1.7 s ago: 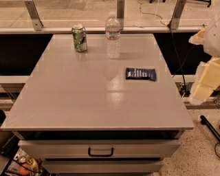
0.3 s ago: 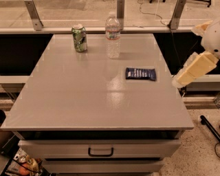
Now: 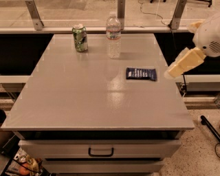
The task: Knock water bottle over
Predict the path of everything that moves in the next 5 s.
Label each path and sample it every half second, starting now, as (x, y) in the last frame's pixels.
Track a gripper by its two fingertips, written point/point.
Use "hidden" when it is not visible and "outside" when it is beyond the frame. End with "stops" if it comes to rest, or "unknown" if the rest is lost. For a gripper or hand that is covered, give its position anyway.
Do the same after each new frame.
robot gripper with yellow fingers: (167, 75)/(188, 28) (160, 70)/(181, 29) (156, 67)/(177, 28) (150, 61)/(173, 24) (143, 52)/(167, 20) (139, 46)/(162, 19) (132, 43)/(155, 20) (124, 43)/(147, 22) (119, 43)/(141, 25) (116, 41)/(138, 24) (113, 39)/(135, 24)

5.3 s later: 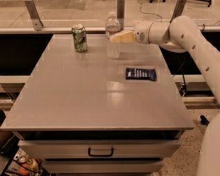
clear plastic water bottle: (113, 36) (113, 35) (113, 33) (113, 33) (112, 32) (114, 30) (118, 24) (125, 25) (129, 31) (132, 37) (129, 46)
robot gripper with yellow fingers: (111, 39)/(133, 24) (110, 38)/(124, 26) (111, 35)/(115, 28) (110, 35)/(114, 28) (110, 34)/(114, 28) (111, 32)/(115, 25) (116, 25)/(119, 19) (121, 25)/(124, 20) (125, 31)/(127, 25) (127, 37)/(128, 31) (124, 47)/(126, 40)

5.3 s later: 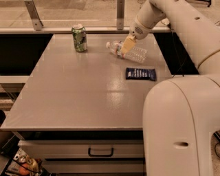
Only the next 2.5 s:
clear plastic water bottle: (128, 52) (124, 52) (124, 52) (122, 54) (121, 56) (120, 58)
robot gripper with yellow fingers: (122, 53)/(124, 46) (118, 53)/(120, 46) (118, 52)/(120, 46) (117, 55)/(120, 45) (116, 57)/(120, 44) (115, 58)/(120, 43)

